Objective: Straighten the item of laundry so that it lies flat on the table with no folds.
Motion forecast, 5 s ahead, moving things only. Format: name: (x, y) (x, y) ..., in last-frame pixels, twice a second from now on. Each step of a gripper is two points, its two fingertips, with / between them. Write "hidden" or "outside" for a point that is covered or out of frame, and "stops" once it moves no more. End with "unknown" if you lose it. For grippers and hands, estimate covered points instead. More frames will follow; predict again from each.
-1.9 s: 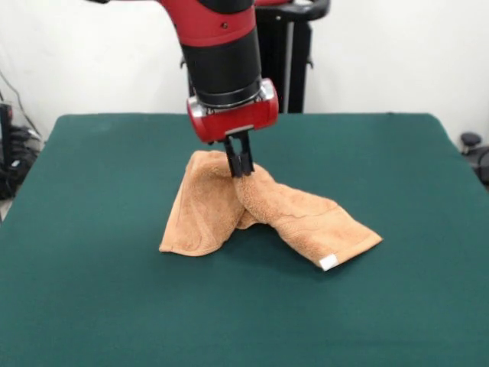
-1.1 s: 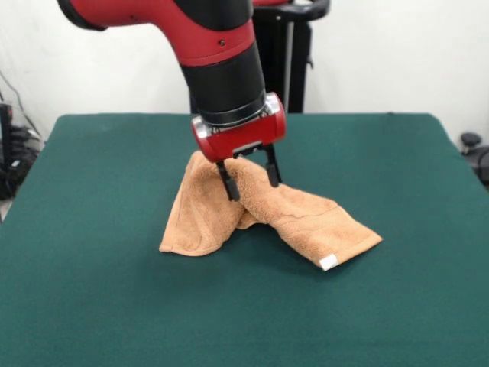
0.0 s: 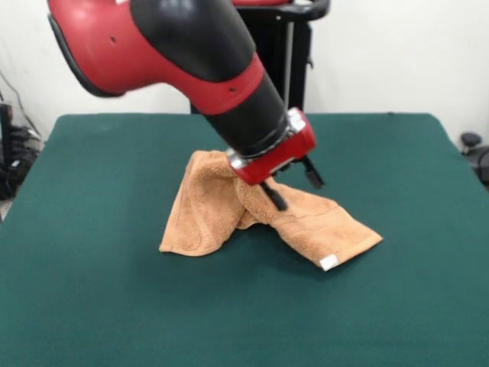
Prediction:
gripper: (316, 190)/(290, 206) (351, 185)/(327, 203) (342, 184)/(319, 203) (310, 160)/(286, 181) (289, 167)/(263, 187) (290, 182)/(264, 202) (284, 194)/(259, 213) (284, 197)/(258, 216) (287, 215)/(262, 233) (302, 229)/(279, 247) (315, 233)/(292, 251)

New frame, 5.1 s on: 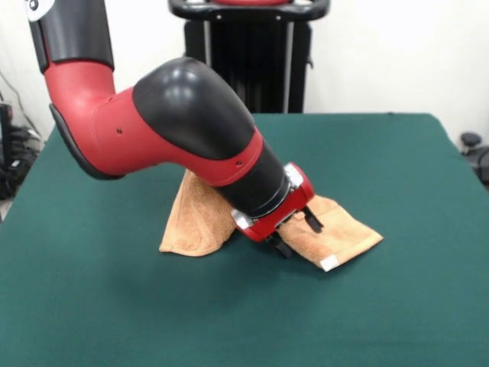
orange towel: (261, 209) (261, 209) (260, 212) (258, 214) (254, 215) (250, 213) (242, 206) (236, 197) (238, 190) (240, 183) (242, 177)
gripper: (320, 233)/(297, 251) (320, 238)/(306, 249) (313, 247)/(312, 247) (306, 249)/(305, 249) (301, 245)/(301, 246) (304, 236)/(304, 236) (289, 205)/(288, 205) (289, 183)/(289, 183) (296, 166)/(295, 166) (293, 155)/(293, 155) (297, 142)/(297, 142)

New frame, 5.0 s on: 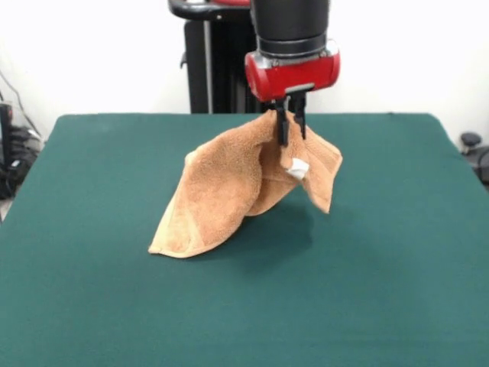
orange towel: (242, 177) (247, 174) (244, 170) (249, 168) (250, 169) (257, 179) (263, 188) (263, 191) (257, 202) (250, 218) (249, 226)
gripper: (297, 144)/(297, 144) (301, 131)/(301, 131) (295, 124)/(295, 124) (296, 116)/(296, 116) (290, 113)/(289, 113) (300, 127)/(299, 127) (306, 131)/(306, 131) (305, 130)/(305, 130) (295, 135)/(295, 135) (283, 182)/(283, 182) (278, 204)/(278, 204)

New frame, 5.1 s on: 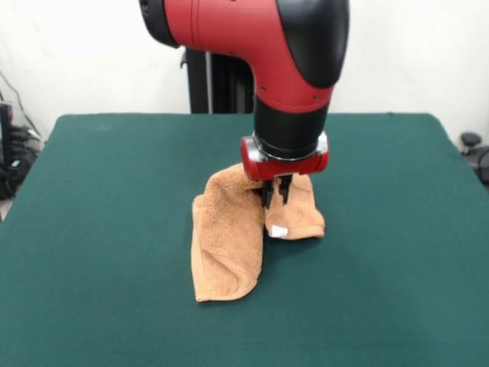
orange towel: (250, 226) (251, 227) (254, 225) (256, 225) (260, 229) stops
gripper: (278, 207)/(278, 207) (285, 211)/(285, 211) (301, 202)/(301, 202) (299, 197)/(295, 197) (314, 195)/(281, 198) (317, 195)/(284, 198) (320, 243)/(285, 238) (313, 297)/(280, 287) (286, 299)/(254, 288) (246, 291)/(216, 278) (235, 289)/(206, 277)

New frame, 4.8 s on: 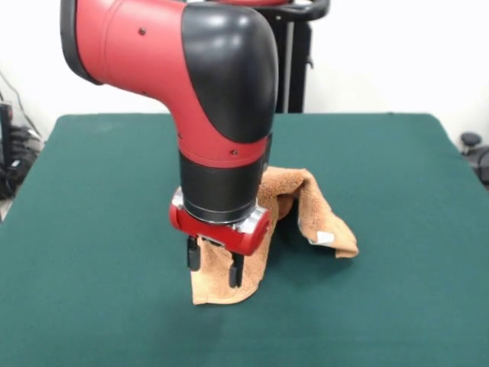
orange towel: (260, 229) (260, 229) (260, 230) (261, 230) (261, 230) (261, 230) (261, 230) (262, 230) (269, 232) stops
gripper: (230, 287)/(201, 274) (251, 293)/(222, 281) (271, 300)/(243, 289) (270, 301)/(242, 292) (272, 298)/(243, 290) (272, 297)/(243, 289) (277, 296)/(246, 289) (279, 294)/(248, 288) (266, 291)/(266, 291) stops

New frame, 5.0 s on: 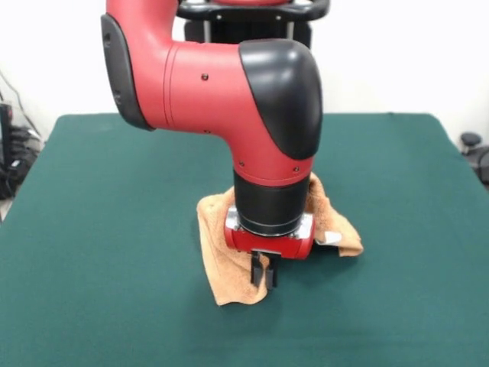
orange towel: (269, 231) (263, 229) (257, 221) (268, 205) (280, 194) (283, 190) (282, 188) (283, 183) (286, 180) (288, 176) (289, 171)
gripper: (267, 288)/(267, 288) (239, 285)/(239, 285) (224, 273)/(224, 273) (244, 245)/(244, 245) (271, 228)/(271, 228) (274, 222)/(274, 222) (268, 217)/(268, 217) (265, 206)/(265, 206) (267, 197)/(267, 197) (272, 191)/(272, 191) (276, 178)/(276, 178)

